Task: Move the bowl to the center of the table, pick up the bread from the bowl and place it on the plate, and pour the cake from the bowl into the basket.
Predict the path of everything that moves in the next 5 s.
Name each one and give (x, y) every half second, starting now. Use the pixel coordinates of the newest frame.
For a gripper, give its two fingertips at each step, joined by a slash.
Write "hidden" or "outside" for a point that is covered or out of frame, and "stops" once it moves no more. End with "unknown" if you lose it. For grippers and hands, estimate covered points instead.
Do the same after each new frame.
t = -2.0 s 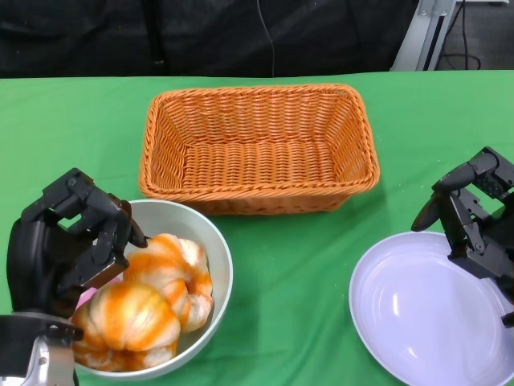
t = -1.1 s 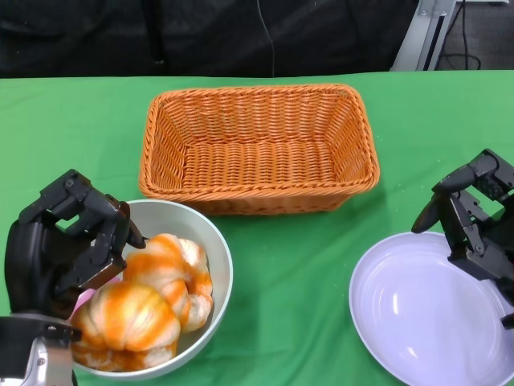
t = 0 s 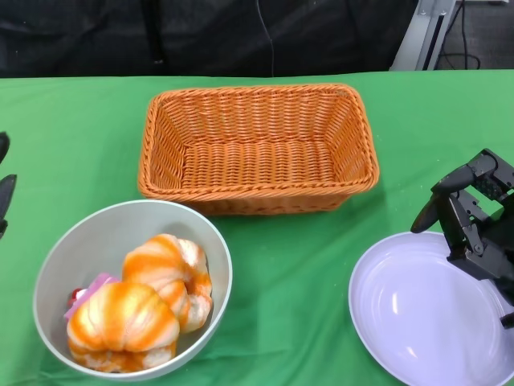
pale gray-green bowl: (133, 289) (133, 289) (133, 289) (133, 289) (133, 289) (136, 289) (144, 290) (160, 292) (176, 294) (192, 297) (213, 301)
orange-striped ring bread: (123, 326) (123, 326) (123, 326) (123, 326) (124, 327) (125, 327) (134, 329) (148, 331) (162, 333) (177, 336) (195, 340)
orange-striped ring bread: (167, 284) (167, 284) (167, 284) (167, 284) (168, 284) (170, 284) (178, 285) (193, 288) (208, 291) (223, 295) (242, 301)
pink cake slice: (95, 301) (95, 301) (95, 301) (95, 301) (95, 301) (97, 300) (105, 299) (120, 299) (137, 300) (152, 301) (169, 302)
left gripper: (14, 176)/(5, 134) (13, 187)/(10, 166) (32, 199)/(13, 162) (34, 207)/(14, 181) (37, 213)/(19, 194) (41, 214)/(27, 199) (52, 214)/(41, 201) (68, 213)/(57, 201) (84, 214)/(69, 203) (98, 216)/(79, 205) (120, 214)/(100, 202)

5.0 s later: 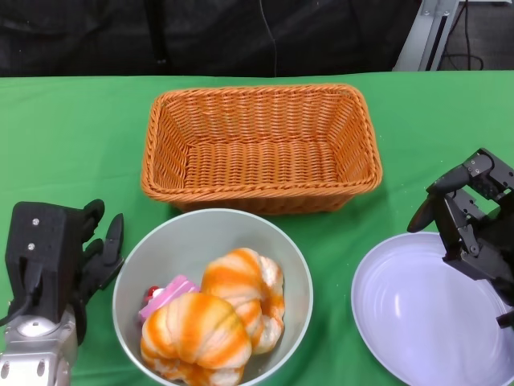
pale gray-green bowl: (213, 301) (230, 304) (238, 306) (243, 307) stops
orange-striped ring bread: (195, 340) (209, 344) (217, 347) (220, 347) stops
orange-striped ring bread: (242, 301) (258, 307) (267, 311) (272, 312) (275, 315) stops
pink cake slice: (169, 302) (186, 304) (194, 305) (198, 304) stops
left gripper: (120, 214)/(100, 202) (139, 214)/(120, 199) (148, 215)/(130, 198) (155, 213)/(135, 197) (160, 208)/(138, 188) (116, 176)/(80, 140) (107, 168)/(82, 136) (93, 193)/(99, 180) (88, 200)/(100, 194) (92, 203)/(104, 195) (96, 206)/(108, 199)
right gripper: (434, 193)/(410, 231) (432, 193)/(408, 231) (431, 193)/(407, 231) (429, 194)/(406, 232) (429, 194)/(406, 231) (432, 194)/(408, 232) (435, 194)/(410, 232) (434, 200)/(408, 221) (427, 210)/(417, 165) (370, 243)/(339, 178) (329, 273)/(280, 198)

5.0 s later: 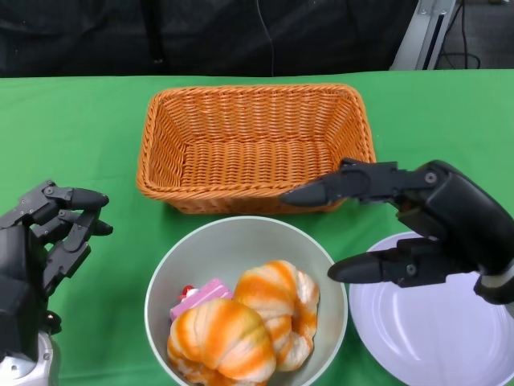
left gripper: (96, 206)/(108, 199) (99, 206)/(111, 200) (103, 206)/(115, 200) (108, 206)/(119, 200) (108, 202)/(124, 196) (111, 201)/(129, 194) (115, 201)/(134, 194) (118, 202)/(137, 195) (119, 202)/(139, 195) (122, 203)/(140, 196) (124, 203)/(142, 196)
right gripper: (329, 273)/(280, 198) (302, 308)/(236, 232) (280, 331)/(205, 257) (263, 346)/(183, 275) (280, 360)/(189, 289) (285, 372)/(191, 305) (283, 382)/(190, 324) (277, 384)/(187, 330) (269, 384)/(182, 328) (267, 384)/(186, 334) (267, 384)/(192, 342)

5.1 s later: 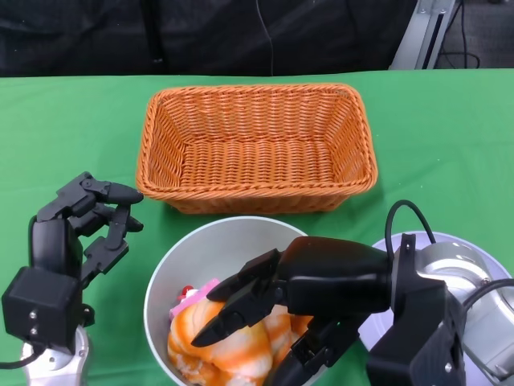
orange-striped ring bread: (222, 343) (222, 343) (222, 343) (222, 343) (222, 343) (221, 346) (221, 348) (220, 349) (218, 355) (220, 353) (219, 345)
right gripper: (267, 384)/(193, 343) (267, 384)/(191, 339) (267, 381)/(189, 335) (275, 384)/(201, 343) (277, 384)/(201, 346) (278, 384)/(201, 353) (276, 384)/(199, 356) (269, 384)/(195, 356) (257, 382)/(190, 361) (250, 376)/(192, 357) (245, 367)/(193, 347)

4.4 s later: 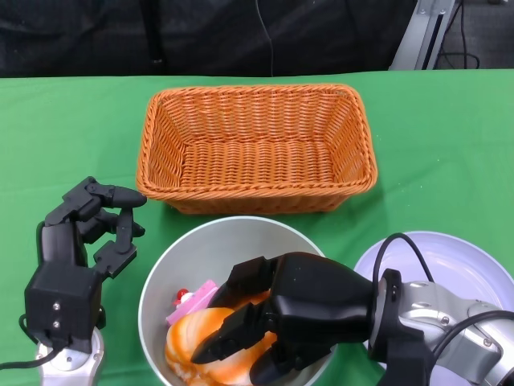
orange-striped ring bread: (220, 355) (219, 346) (218, 338) (217, 330) (226, 297) (236, 264) (252, 233) (299, 209) (366, 192) (414, 211) (424, 241)
left gripper: (127, 207)/(145, 199) (125, 210)/(143, 203) (124, 213)/(141, 206) (122, 216)/(138, 210) (120, 217)/(136, 210) (118, 217)/(134, 210) (116, 218)/(132, 211) (111, 218)/(128, 211) (102, 217)/(121, 210) (91, 218)/(110, 211) (90, 217)/(108, 211)
right gripper: (251, 378)/(192, 359) (246, 369)/(192, 349) (241, 360)/(193, 339) (235, 351)/(194, 329) (248, 312)/(215, 288) (260, 273)/(236, 247) (280, 237)/(264, 209) (337, 212)/(327, 179) (414, 196)/(408, 161) (461, 216)/(456, 184) (466, 242)/(461, 215)

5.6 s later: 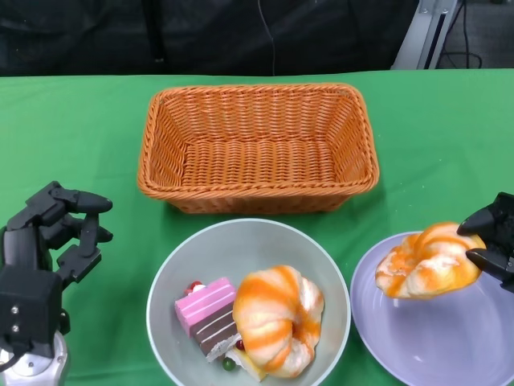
orange-striped ring bread: (430, 261) (435, 288) (440, 299) (440, 299) (437, 299) (438, 303) (447, 322) (451, 327) stops
left gripper: (92, 211)/(111, 205) (94, 209)/(114, 201) (95, 206)/(112, 198) (98, 199)/(115, 201) (104, 191)/(124, 209) (109, 187)/(130, 215) (111, 188)/(132, 214) (113, 189)/(133, 216) (115, 191)/(135, 217) (119, 192)/(138, 219) (120, 193)/(140, 220)
right gripper: (467, 253)/(458, 232) (462, 276)/(451, 253) (467, 283)/(446, 255) (471, 284)/(442, 246) (469, 285)/(439, 237) (471, 289)/(439, 231) (483, 295)/(446, 231) (487, 280)/(448, 213) (459, 248)/(421, 176) (428, 234)/(388, 165) (391, 244)/(342, 167)

